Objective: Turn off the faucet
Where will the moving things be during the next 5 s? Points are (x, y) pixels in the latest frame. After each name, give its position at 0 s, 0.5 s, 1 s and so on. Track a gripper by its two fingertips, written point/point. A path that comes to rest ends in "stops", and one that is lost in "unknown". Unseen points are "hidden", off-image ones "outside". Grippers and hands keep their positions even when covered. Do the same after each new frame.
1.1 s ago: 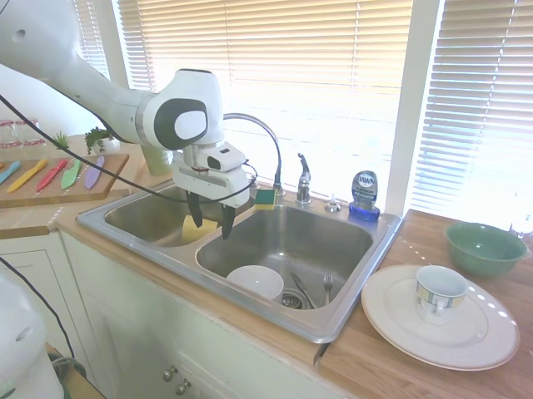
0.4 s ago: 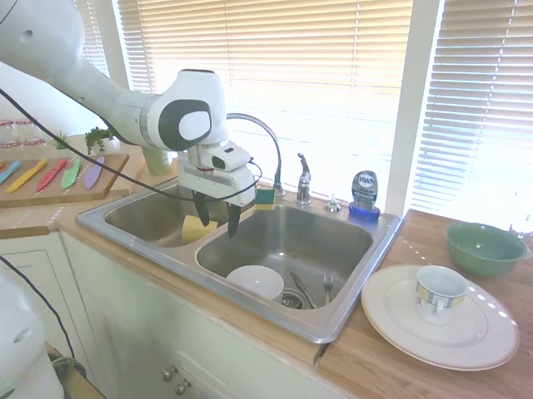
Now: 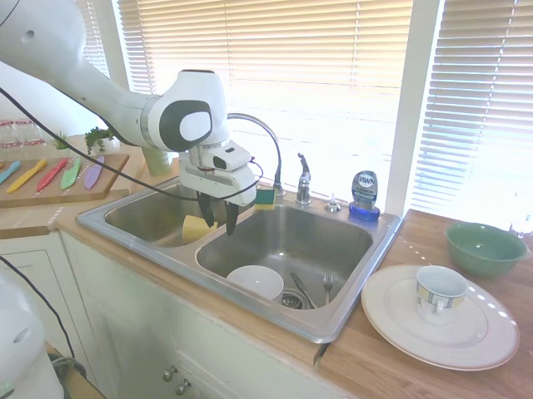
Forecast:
robot gripper: (211, 226)/(229, 235) (236, 203)/(246, 207) (272, 171)/(275, 172) (289, 151)/(290, 152) (293, 148)/(295, 149) (293, 158)/(295, 159) (294, 154)/(295, 155) (298, 145)/(300, 146) (297, 154)/(300, 155) (291, 160)/(294, 161) (279, 170)/(281, 171)

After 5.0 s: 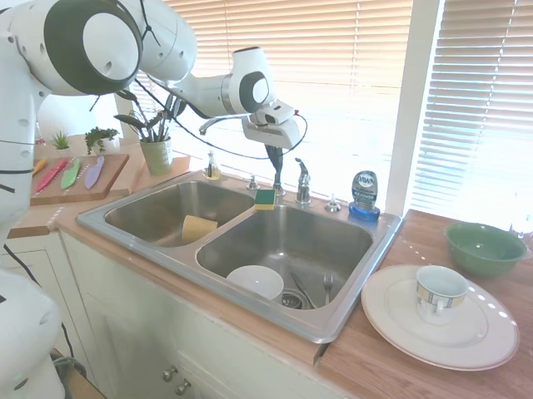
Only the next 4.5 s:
robot gripper: (277, 171)/(280, 172) (286, 155)/(289, 156) (300, 158)/(301, 159) (301, 159)/(302, 160) (297, 166)/(299, 167) (296, 171)/(298, 171) (280, 182)/(283, 182) (261, 195)/(263, 196) (240, 210)/(243, 211) (219, 226)/(222, 226)

